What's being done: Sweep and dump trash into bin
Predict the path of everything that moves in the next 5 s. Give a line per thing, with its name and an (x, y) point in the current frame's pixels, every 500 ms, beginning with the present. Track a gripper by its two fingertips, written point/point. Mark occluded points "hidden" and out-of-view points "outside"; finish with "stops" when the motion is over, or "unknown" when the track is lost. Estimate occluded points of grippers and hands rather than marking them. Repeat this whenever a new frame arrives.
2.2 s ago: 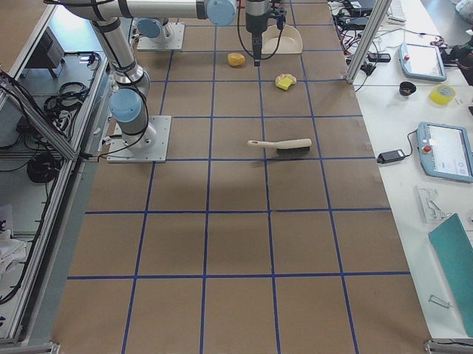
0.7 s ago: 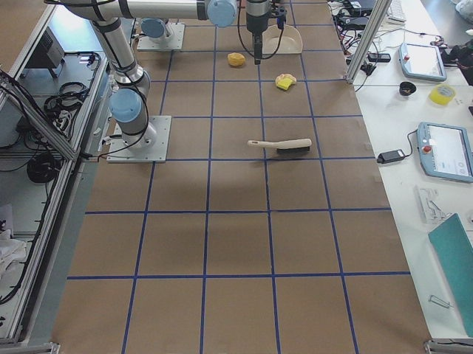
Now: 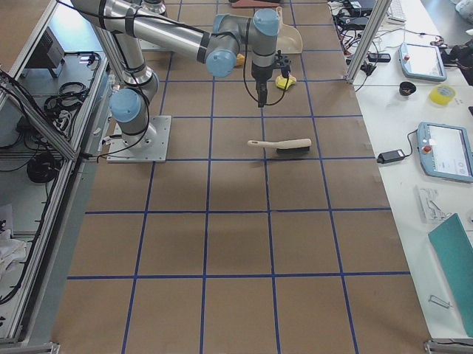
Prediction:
cream hand brush with dark bristles: (285, 145) (285, 145) (285, 145) (285, 145) (285, 145) (285, 145) (285, 145) (284, 145) (284, 145) (287, 137) (292, 126)
robot's left gripper: outside outside outside (278, 5)/(292, 6) (275, 11)/(289, 13) (270, 11)/(284, 12) (272, 12)/(286, 12) (274, 15)/(288, 15) (276, 18)/(286, 18) (278, 20)/(283, 20) (283, 17)/(288, 17)
robot's right gripper: (259, 89)/(261, 105) (261, 116)/(264, 131) (259, 129)/(262, 143) (261, 135)/(265, 150) (262, 136)/(266, 152) (262, 138)/(265, 152) (259, 140)/(262, 152) (261, 143)/(262, 150) (261, 143)/(262, 148) (263, 143)/(264, 147) (270, 133)/(271, 137)

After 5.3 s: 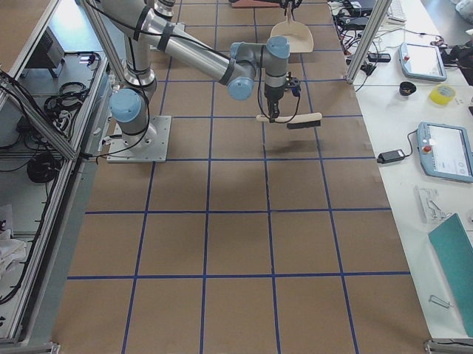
cream hand brush with dark bristles: (294, 120) (289, 107) (284, 94) (280, 80) (278, 74) (277, 68) (275, 64) (272, 60) (265, 59) (256, 59) (243, 60)
beige dustpan: (291, 35) (291, 43) (291, 50) (290, 58) (289, 61) (288, 65) (286, 67) (284, 69) (284, 62) (281, 53) (272, 42)
yellow sponge piece: (285, 81) hidden hidden hidden hidden (279, 74) (279, 74) (279, 72) (280, 64) (278, 55) (269, 44)
robot's left gripper: (285, 17)/(291, 17) (287, 25)/(292, 25) (286, 30)/(291, 30) (285, 35)/(290, 35) (284, 38)/(290, 38) (282, 44)/(288, 44) (283, 51)/(288, 51) (283, 53)/(289, 54) (285, 49)/(290, 49) (282, 35)/(288, 35) (276, 14)/(282, 15)
robot's right gripper: (270, 114)/(271, 118) (260, 91)/(259, 95) (255, 79)/(255, 82) (258, 73)/(258, 77) (254, 70)/(254, 74) (254, 62)/(254, 66) (255, 56)/(255, 60) (250, 50)/(249, 54) (244, 48)/(243, 52) (232, 50)/(231, 53) (216, 55)/(214, 58)

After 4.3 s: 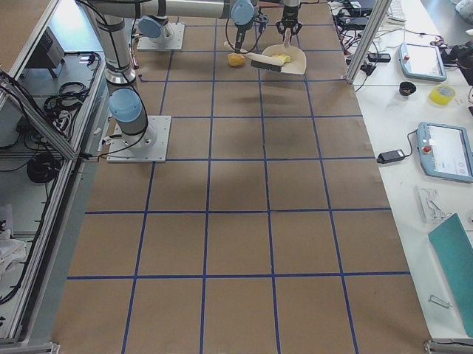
cream hand brush with dark bristles: (260, 59) (248, 60) (236, 60) (223, 61) (224, 61) (225, 60) (226, 60) (229, 56) (231, 53) (234, 50) (236, 47)
beige dustpan: (285, 58) (276, 46) (267, 35) (258, 24) (253, 29) (249, 34) (245, 40) (245, 44) (246, 46) stops
yellow sponge piece: (281, 59) (272, 48) (263, 37) (254, 26) (250, 30) (246, 36) (242, 41) (242, 45) hidden hidden hidden
robot's left gripper: (284, 41)/(290, 42) (279, 22)/(284, 23) (269, 7)/(275, 8) (257, 5)/(263, 6) (252, 12)/(257, 12) (246, 15)/(252, 15) (241, 20)/(247, 19) (242, 25)/(248, 24) (244, 28)/(249, 28) (244, 33)/(249, 34) (247, 36)/(253, 36)
robot's right gripper: (238, 50)/(237, 53) (221, 53)/(220, 56) (209, 53)/(207, 56) (202, 50)/(200, 53) (204, 51)/(203, 54) (206, 51)/(205, 54) (207, 51)/(206, 54) (209, 47)/(208, 51) (213, 41)/(212, 44) (212, 34)/(211, 37) (213, 36)/(212, 39)

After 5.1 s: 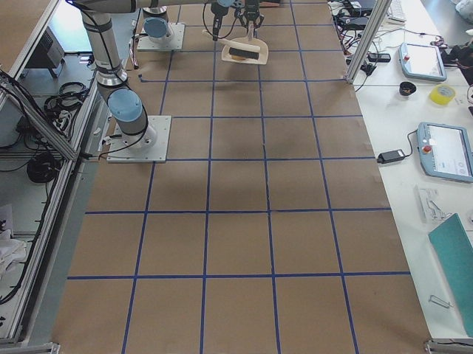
cream hand brush with dark bristles: (237, 46) (249, 60) (261, 74) (273, 88) (280, 106) (287, 126) (291, 138) (290, 142) (290, 146) stops
beige dustpan: (246, 49) (257, 35) (268, 22) (279, 8) hidden hidden hidden hidden hidden hidden hidden
robot's left gripper: (248, 36)/(254, 36) (249, 33)/(254, 34) (258, 18)/(264, 19) outside outside outside outside outside outside outside outside
robot's right gripper: (216, 38)/(215, 41) (222, 44)/(222, 47) (231, 52)/(231, 55) (249, 78)/(249, 81) (260, 107)/(260, 111) (267, 126)/(267, 131) (268, 137)/(268, 142) (267, 139)/(268, 143) (266, 143)/(267, 147) stops

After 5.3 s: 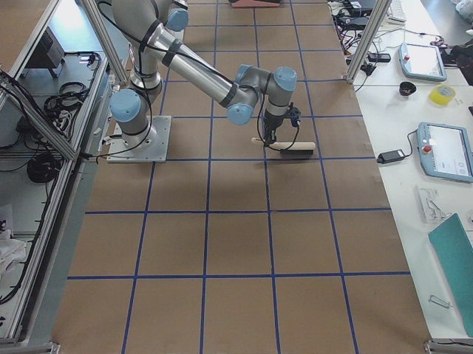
beige dustpan: hidden hidden hidden hidden hidden hidden hidden hidden (293, 9) (293, 24) (292, 29)
robot's left gripper: outside outside outside outside outside outside outside outside outside (287, 6)/(292, 7) (287, 10)/(292, 10)
robot's right gripper: (265, 142)/(266, 147) (266, 142)/(267, 147) (267, 138)/(268, 149) (272, 131)/(273, 146) (271, 113)/(273, 129) (263, 83)/(264, 98) (262, 69)/(263, 84) (261, 65)/(262, 80) (258, 58)/(258, 73) (257, 50)/(256, 64) (258, 50)/(257, 65)

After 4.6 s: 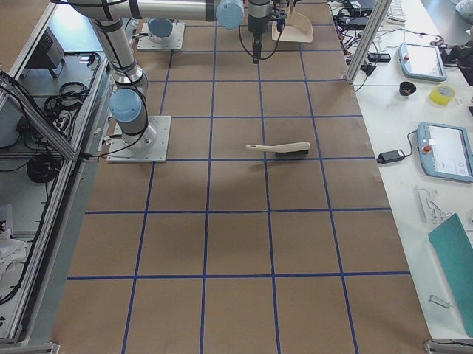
beige dustpan: (293, 27) (292, 29) (286, 33) (281, 36) stops
robot's left gripper: (288, 8)/(293, 9) (286, 11)/(291, 11) (277, 16)/(283, 16) (275, 17)/(280, 17) (274, 17)/(279, 18) (272, 17)/(281, 17) (272, 13)/(286, 13) outside outside outside outside

